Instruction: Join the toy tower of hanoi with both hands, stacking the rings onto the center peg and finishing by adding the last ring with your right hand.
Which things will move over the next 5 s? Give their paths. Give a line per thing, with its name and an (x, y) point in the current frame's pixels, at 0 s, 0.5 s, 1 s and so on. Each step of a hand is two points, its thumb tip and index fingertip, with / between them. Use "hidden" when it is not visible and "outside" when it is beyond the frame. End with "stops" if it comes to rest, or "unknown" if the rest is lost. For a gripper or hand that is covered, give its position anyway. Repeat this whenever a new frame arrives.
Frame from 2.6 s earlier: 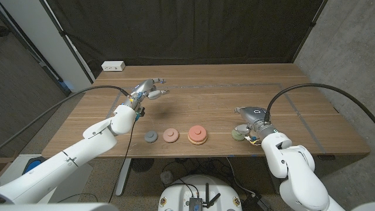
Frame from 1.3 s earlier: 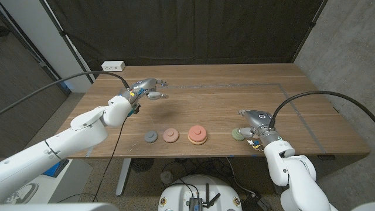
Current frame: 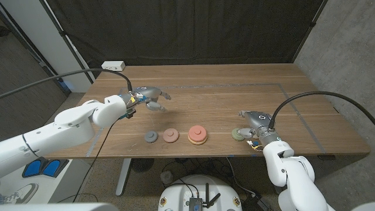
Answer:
left hand: (165, 110)/(171, 98) (166, 115)/(171, 103) (165, 120)/(172, 108) (165, 125)/(171, 113) (164, 130)/(171, 118) (163, 135)/(171, 121) (163, 140)/(173, 123) (163, 143)/(174, 124) (164, 143)/(175, 124) (164, 143)/(175, 125) (165, 144)/(176, 127)

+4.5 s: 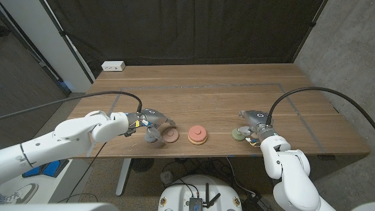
pink ring: (171, 135) (171, 135) (171, 135) (170, 135) (169, 136) (169, 137) (169, 135) (170, 134) (171, 131) (171, 128) (173, 126)
left hand: (164, 143)/(175, 125) (165, 144)/(176, 127) (166, 144)/(177, 128) (166, 145)/(177, 129) (166, 145)/(176, 130) (166, 145)/(175, 131) (166, 143)/(176, 129) (167, 141)/(176, 128) (167, 139)/(177, 125) (168, 137)/(177, 122) (170, 135)/(179, 120)

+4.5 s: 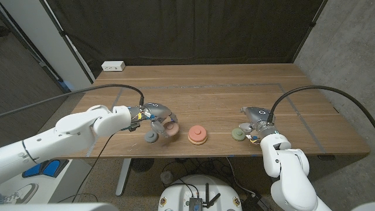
pink ring: (171, 128) (173, 126) (175, 124) (180, 124) (186, 125) (191, 127) (194, 127) (196, 128) (198, 129) stops
left hand: (168, 137)/(177, 122) (170, 135)/(179, 120) (172, 132)/(182, 118) (177, 131)/(186, 118) (182, 133)/(192, 119) (187, 134)/(198, 121) (189, 135)/(201, 121) (191, 136)/(203, 122) (193, 137)/(204, 123) stops

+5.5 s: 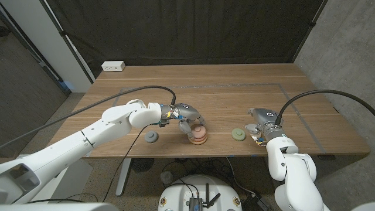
left hand: (193, 138)/(204, 125) (192, 138)/(206, 125) (192, 138)/(206, 125) (191, 138)/(206, 124) (190, 137)/(204, 122) (187, 133)/(199, 119) (182, 131)/(193, 117) (178, 130)/(186, 115) (175, 130)/(181, 115) (173, 129)/(176, 115) (171, 127)/(173, 114)

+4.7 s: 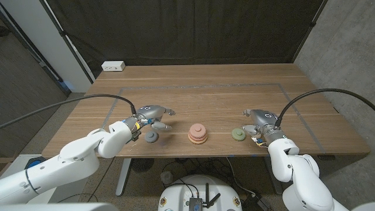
right hand: (243, 128)/(244, 113) (243, 128)/(244, 114) (241, 130)/(242, 115) (238, 133)/(240, 116) (236, 136)/(239, 118) (236, 138)/(238, 120) (236, 138)/(239, 121) (236, 139)/(239, 122) (235, 140)/(238, 124) stops

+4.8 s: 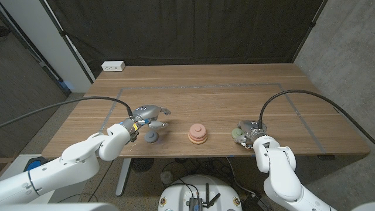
green ring: (238, 134) (238, 134) (238, 134) (238, 133) (238, 131) (238, 128) (237, 126) (234, 125) (229, 124) (224, 123) (217, 122)
left hand: (168, 125)/(171, 114) (168, 124)/(171, 113) (168, 124)/(171, 113) (168, 123)/(171, 113) (168, 123)/(171, 112) (168, 123)/(171, 112) (168, 123)/(171, 112) (168, 122)/(171, 112) (165, 122)/(168, 111) (163, 122)/(165, 111) (161, 122)/(163, 110)
right hand: (235, 140)/(238, 125) (235, 140)/(237, 126) (235, 140)/(236, 126) (236, 139)/(236, 125) (236, 137)/(237, 122) (236, 134)/(236, 120) (235, 132)/(235, 118) (233, 131)/(233, 116) (228, 131)/(227, 115) (222, 130)/(221, 114) (216, 129)/(214, 114)

